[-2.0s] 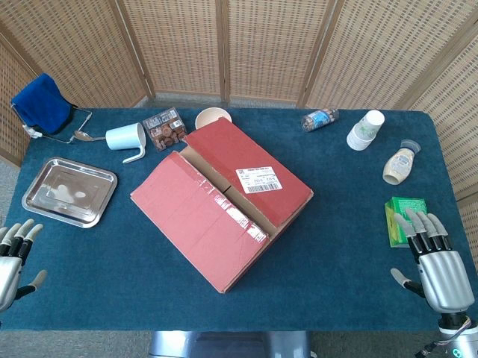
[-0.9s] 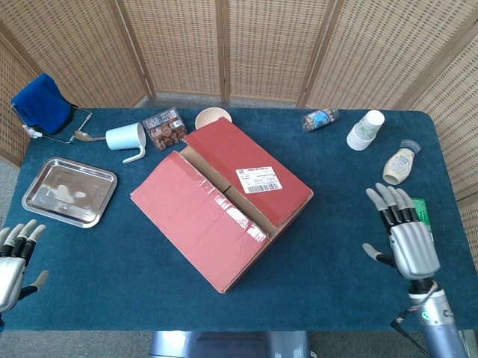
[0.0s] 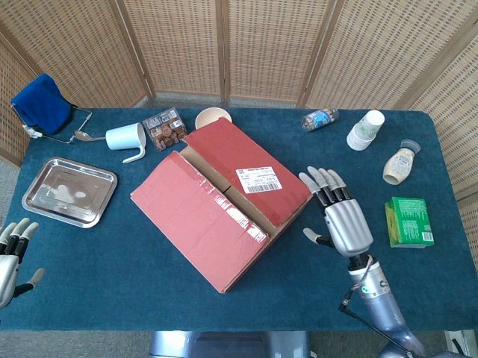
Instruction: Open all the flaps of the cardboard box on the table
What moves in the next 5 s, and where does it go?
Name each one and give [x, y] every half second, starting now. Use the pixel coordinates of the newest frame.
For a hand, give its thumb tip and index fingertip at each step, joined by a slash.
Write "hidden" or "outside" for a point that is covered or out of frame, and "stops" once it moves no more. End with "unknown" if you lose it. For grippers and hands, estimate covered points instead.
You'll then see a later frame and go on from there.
left hand: [43, 269]/[37, 224] [40, 268]/[34, 222] [39, 268]/[31, 222] [39, 268]/[32, 222] [40, 268]/[32, 222] [42, 265]/[35, 218] [46, 254]/[41, 205] [84, 224]/[88, 173] [143, 195]/[160, 152] [184, 190]/[196, 154] [207, 180]/[210, 157]
right hand: [304, 230]/[300, 175] [290, 227]/[286, 171] [289, 218]/[290, 162] [298, 203]/[302, 147] [316, 175]/[328, 121] [334, 170]/[337, 114] [342, 198]/[341, 142] [372, 236]/[372, 181] [397, 257]/[412, 202] [399, 258]/[417, 204] [398, 258]/[415, 204]

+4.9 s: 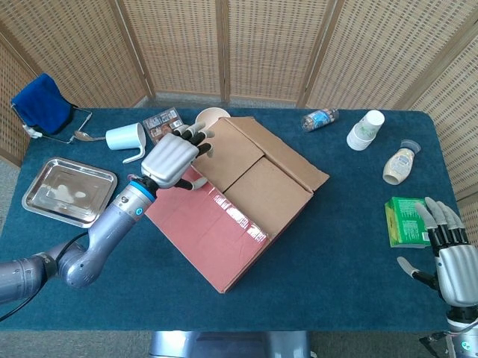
left hand: [206, 180]/[211, 155] [208, 181]/[206, 163] [218, 174]/[206, 164] [222, 172]/[207, 165] [217, 179]/[201, 172] [206, 188]/[189, 183] [193, 198]/[178, 193] [187, 231]/[173, 225] [181, 257]/[165, 253] [172, 265]/[157, 261] [196, 259]/[189, 245]
right hand: [398, 258]/[416, 204] [396, 259]/[413, 204] [393, 259]/[409, 205] [392, 260]/[408, 206] [390, 260]/[405, 207] [388, 261]/[401, 208] [385, 262]/[397, 209] stops

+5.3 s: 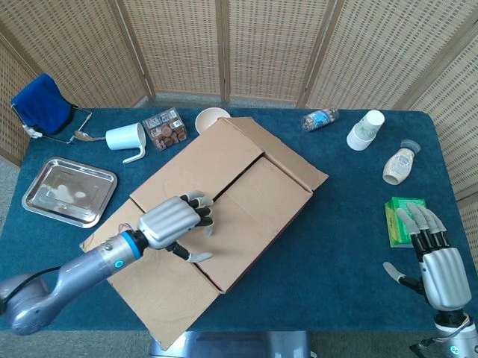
red cardboard box: [222, 203] [222, 203] [221, 203] [218, 203] [211, 204] stops
left hand: [211, 255]/[208, 235] [227, 253]/[221, 231] [228, 245]/[222, 220] [217, 234]/[212, 207] [195, 216]/[191, 186] [145, 187]/[145, 157] [116, 158]/[96, 142] [102, 166]/[83, 155] [133, 171]/[120, 165] [181, 170]/[173, 171] [208, 179]/[193, 181]

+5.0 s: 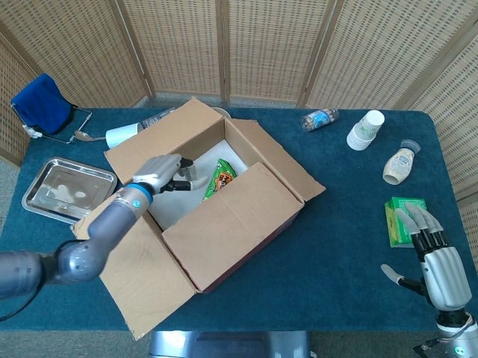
red cardboard box: [211, 204] [211, 204] [212, 205] [216, 207] [216, 207] [216, 207] [219, 207] [224, 208] stops
left hand: [208, 179]/[193, 181] [225, 197]/[208, 194] [238, 201]/[216, 193] [250, 198]/[232, 190] [260, 190]/[252, 183] [279, 213]/[272, 207] [295, 237]/[287, 232] [300, 246]/[293, 240] [291, 239]/[287, 234] [270, 235]/[271, 204] [194, 211]/[205, 166]
right hand: [382, 266]/[397, 210] [385, 266]/[401, 209] [384, 266]/[400, 210] [383, 267]/[399, 210] [382, 268]/[398, 211] [382, 268]/[397, 211] [383, 268]/[398, 212] [382, 268]/[397, 211] [380, 269]/[393, 212] [382, 268]/[396, 211] [390, 262]/[407, 206]

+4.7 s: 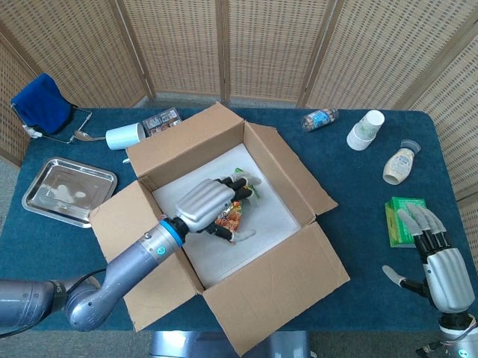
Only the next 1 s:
left hand: [255, 232]/[260, 182] [154, 198]/[168, 155] [64, 227]/[64, 182]
right hand: [384, 267]/[398, 210] [394, 258]/[414, 204] [395, 258]/[413, 203]

